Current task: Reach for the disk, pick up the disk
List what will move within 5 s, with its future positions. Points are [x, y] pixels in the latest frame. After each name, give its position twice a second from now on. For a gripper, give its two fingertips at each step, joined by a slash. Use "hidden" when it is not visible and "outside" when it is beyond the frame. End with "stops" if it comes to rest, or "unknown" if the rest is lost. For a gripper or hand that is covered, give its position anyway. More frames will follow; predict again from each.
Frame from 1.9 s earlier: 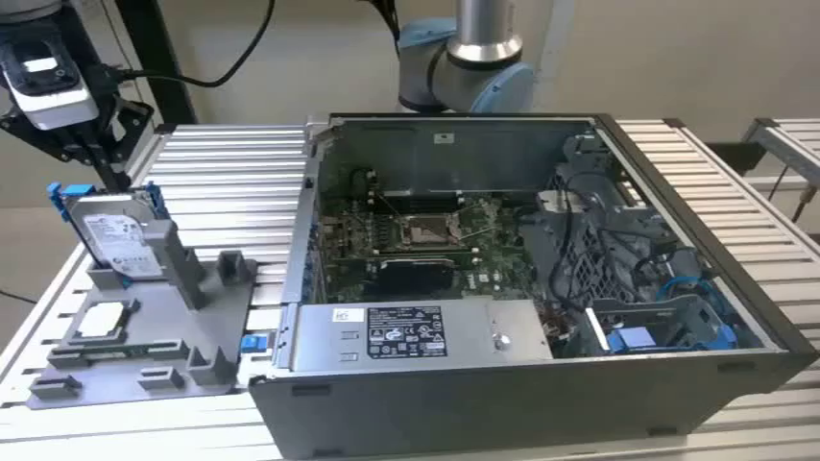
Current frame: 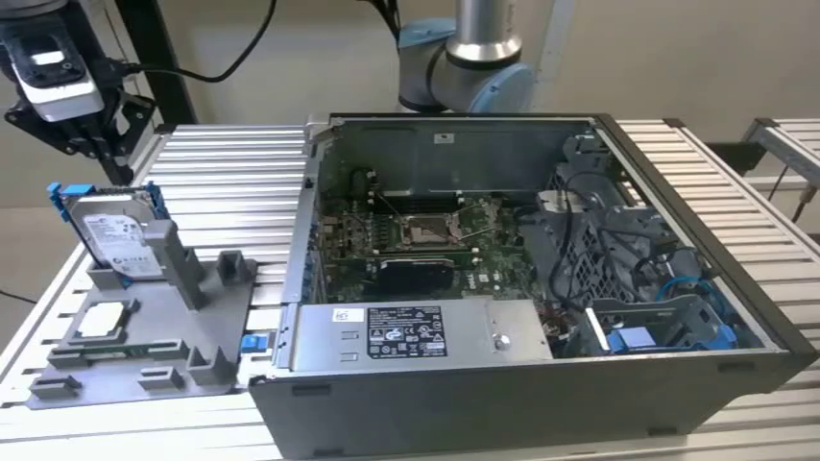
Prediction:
gripper: [123, 182]/[123, 182] [119, 177]/[119, 177] [107, 176]/[107, 176] [93, 176]/[93, 176] [79, 175]/[79, 175] [71, 174]/[71, 174] stops

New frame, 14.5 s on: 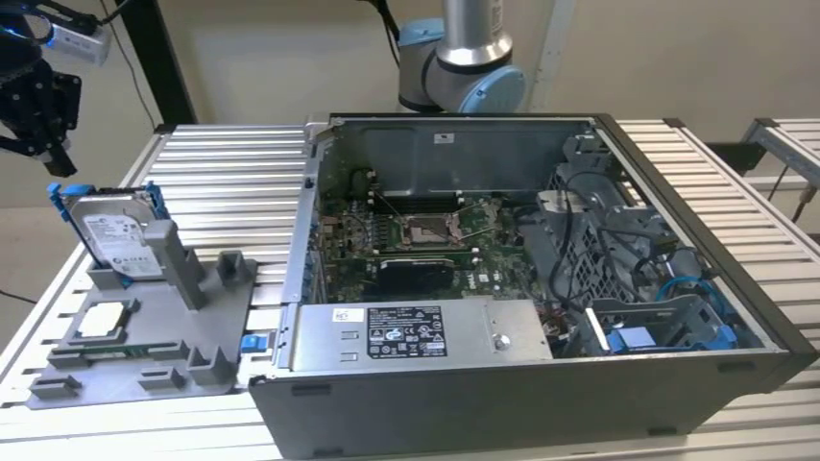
gripper: [64, 175]/[64, 175] [63, 175]/[63, 175] [63, 175]/[63, 175] [71, 162]/[49, 181] [81, 145]/[30, 189] [83, 147]/[32, 192] [89, 152]/[40, 197] [93, 158]/[46, 203] [96, 159]/[51, 205] [99, 163]/[56, 210] [103, 170]/[62, 217]

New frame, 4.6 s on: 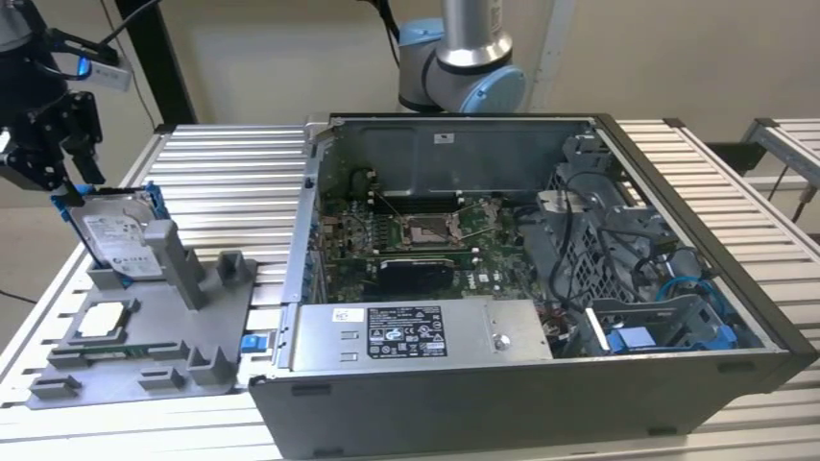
gripper: [100, 164]/[57, 211] [103, 171]/[63, 218] [106, 177]/[67, 225] [108, 183]/[72, 231] [111, 189]/[76, 237] [114, 194]/[80, 242] [117, 198]/[85, 246] [120, 202]/[90, 250] [121, 203]/[90, 251] [121, 203]/[90, 251] [117, 216]/[99, 243]

